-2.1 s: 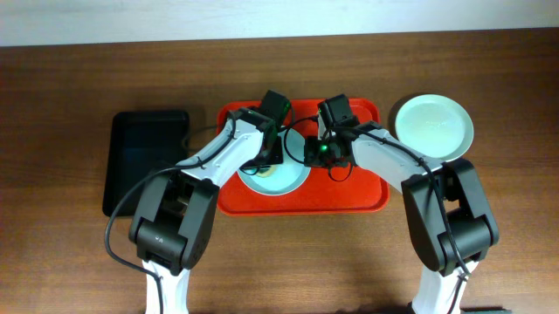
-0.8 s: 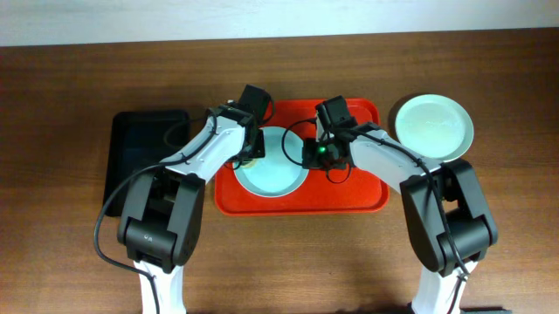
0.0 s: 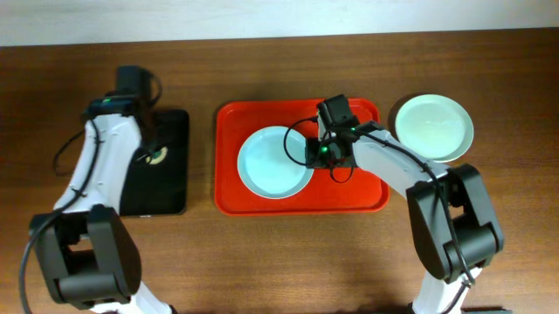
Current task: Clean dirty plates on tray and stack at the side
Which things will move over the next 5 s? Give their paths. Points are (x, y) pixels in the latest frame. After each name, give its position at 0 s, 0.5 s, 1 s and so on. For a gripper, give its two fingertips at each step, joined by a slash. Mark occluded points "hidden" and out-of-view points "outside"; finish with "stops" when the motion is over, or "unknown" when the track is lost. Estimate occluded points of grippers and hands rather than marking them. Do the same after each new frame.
light blue plate: (275, 162) (282, 138) (292, 115) (308, 114) (355, 121) (440, 118) (437, 125) stops
green and yellow sponge: (155, 155) (153, 162) (152, 167) stops
robot's left gripper: (151, 147)/(151, 147) (150, 169)/(161, 161) (143, 164)/(173, 139) stops
robot's right gripper: (312, 159)/(312, 159) (315, 144)/(315, 144) (303, 96)/(303, 96) (309, 89)/(309, 89) (391, 110)/(391, 110) (482, 135)/(482, 135) (457, 128)/(485, 148) (487, 129)/(528, 153) (466, 170)/(512, 192) (462, 167)/(508, 187) (394, 202)/(444, 189)

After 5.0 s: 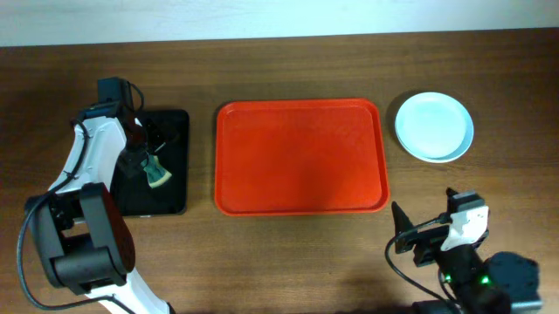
robot's left gripper: (144, 164)/(174, 138) (144, 164)/(174, 138) (144, 164)/(174, 138) (144, 164)/(174, 138) (144, 164)/(174, 138) (134, 157)/(166, 130) (127, 147)/(173, 139) (130, 185)/(180, 183) (138, 192)/(188, 194) (134, 200)/(184, 199) (132, 201)/(181, 197)
robot's right gripper: (394, 202)/(444, 189) (383, 191)/(430, 179) (386, 192)/(431, 186) stops

